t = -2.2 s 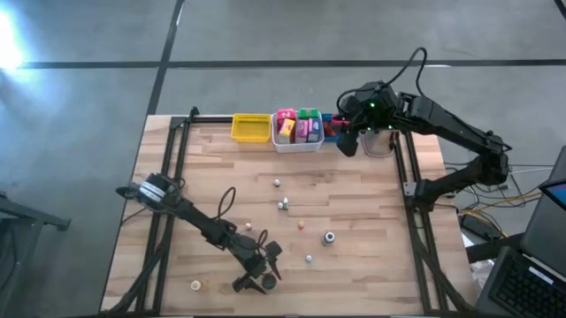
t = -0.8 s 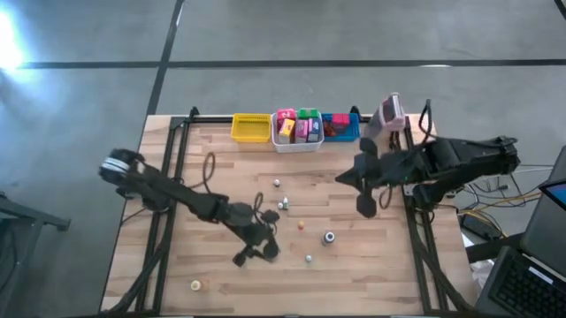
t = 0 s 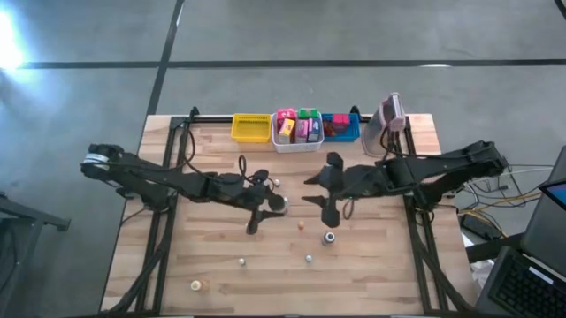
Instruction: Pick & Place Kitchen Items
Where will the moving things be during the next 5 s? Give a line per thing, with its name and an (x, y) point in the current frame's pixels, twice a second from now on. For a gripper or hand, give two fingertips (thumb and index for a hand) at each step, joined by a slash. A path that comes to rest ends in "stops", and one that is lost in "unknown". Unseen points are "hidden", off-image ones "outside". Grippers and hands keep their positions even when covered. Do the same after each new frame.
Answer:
robot's left gripper: (286, 203)/(284, 214) (285, 202)/(283, 214) (286, 201)/(285, 212) (288, 198)/(286, 210) (288, 197)/(287, 209) (287, 194)/(285, 212) (260, 172)/(262, 192) stops
robot's right gripper: (303, 198)/(304, 184) (286, 206)/(286, 185) (279, 211)/(279, 192) (275, 208)/(275, 189) (275, 205)/(275, 191) (275, 205)/(275, 191) (294, 182)/(298, 169) (326, 146)/(334, 138) (342, 126)/(351, 120) (346, 119)/(356, 115) (346, 120)/(356, 115)

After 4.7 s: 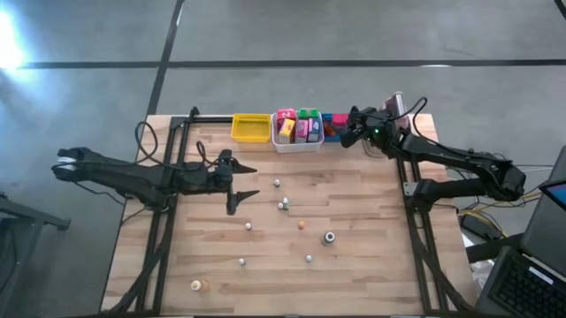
purple spice bottle with dark cap: hidden hidden hidden (336, 141) (336, 138) (335, 136) (333, 137) (334, 136) (335, 134) (338, 132) (341, 130)
robot's right gripper: (347, 119)/(356, 114) (344, 120)/(353, 115) (343, 119)/(353, 115) (338, 123)/(348, 121) (343, 118)/(354, 116) (341, 122)/(351, 121) (339, 124)/(350, 123) (337, 126)/(352, 123) (341, 119)/(354, 117) (344, 110)/(356, 108) (343, 100)/(351, 97)

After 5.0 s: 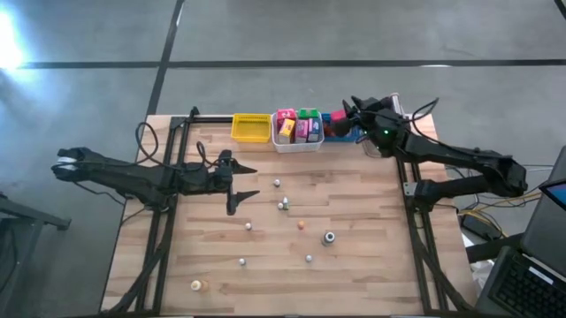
robot's right gripper: (343, 100)/(351, 97) (346, 123)/(346, 122) (336, 128)/(339, 123) (333, 134)/(335, 121) (334, 133)/(335, 121) (334, 133)/(335, 118) (333, 136)/(334, 124) (334, 133)/(336, 124) (335, 131)/(337, 122) (345, 127)/(349, 122) (351, 123)/(352, 122)

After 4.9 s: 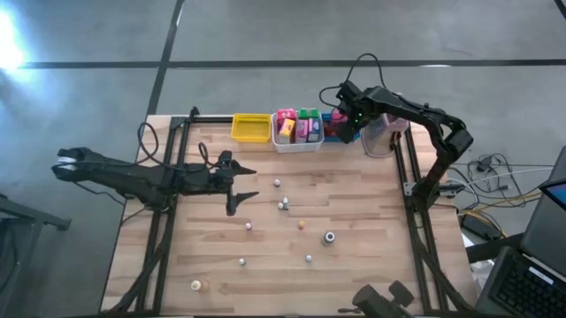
pink box: (339, 117) (340, 120) (340, 121) hidden hidden hidden hidden hidden hidden (347, 124) (347, 126)
human hand: outside outside (379, 308)/(393, 299) (375, 309)/(389, 298) (371, 307)/(384, 296) (369, 305)/(381, 294) (369, 305)/(380, 294) (371, 308)/(380, 298) outside outside outside
robot's right gripper: (351, 128)/(353, 126) (343, 117)/(344, 115) (339, 128)/(342, 116) (340, 134)/(341, 119) (337, 134)/(338, 119) (336, 137)/(337, 122) (336, 136)/(337, 124) (334, 134)/(336, 124) (334, 130)/(340, 122) (326, 128)/(333, 121) (327, 129)/(332, 121)

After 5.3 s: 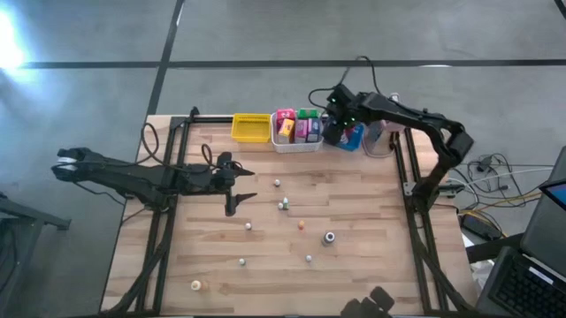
red-brown carton: (336, 127) (336, 126) (336, 125) (336, 125) (336, 124) (336, 124) (336, 124) (336, 123) (333, 133) (331, 141) (329, 146)
robot's right gripper: (331, 130)/(338, 123) (331, 124)/(339, 119) (330, 129)/(338, 124) (329, 125)/(341, 116) (347, 152)/(350, 146) (346, 155)/(346, 155) (350, 152)/(350, 152) (351, 145)/(351, 145) (345, 144)/(345, 144) (345, 141)/(345, 141) (341, 132)/(342, 130)

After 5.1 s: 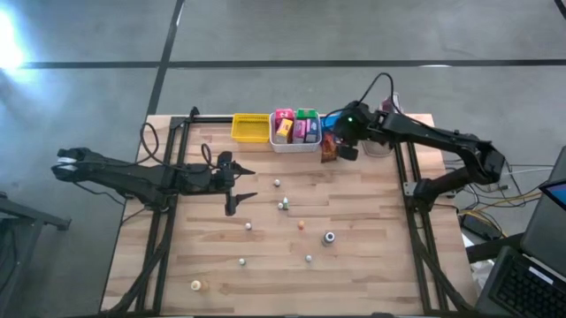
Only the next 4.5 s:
purple spice bottle with dark cap: (341, 144) (341, 144) (341, 144) (341, 144) (342, 144) (342, 143) (343, 144) (343, 153) (343, 181) (344, 197)
blue plastic basket: (341, 129) (341, 129) (341, 128) (341, 128) (340, 129) (340, 129) (340, 129) (341, 133) (342, 140) (341, 140)
red-brown carton: (329, 148) (329, 148) (329, 148) (329, 148) (330, 148) (332, 149) (333, 152) (330, 160) (328, 170) (327, 173)
robot's right gripper: (338, 134)/(340, 128) (342, 132)/(344, 119) (337, 130)/(339, 119) (340, 127)/(342, 119) (335, 125)/(337, 118) (336, 121)/(336, 120) (337, 123)/(337, 123) (339, 122)/(339, 122) (341, 132)/(341, 132) (339, 128)/(339, 127)

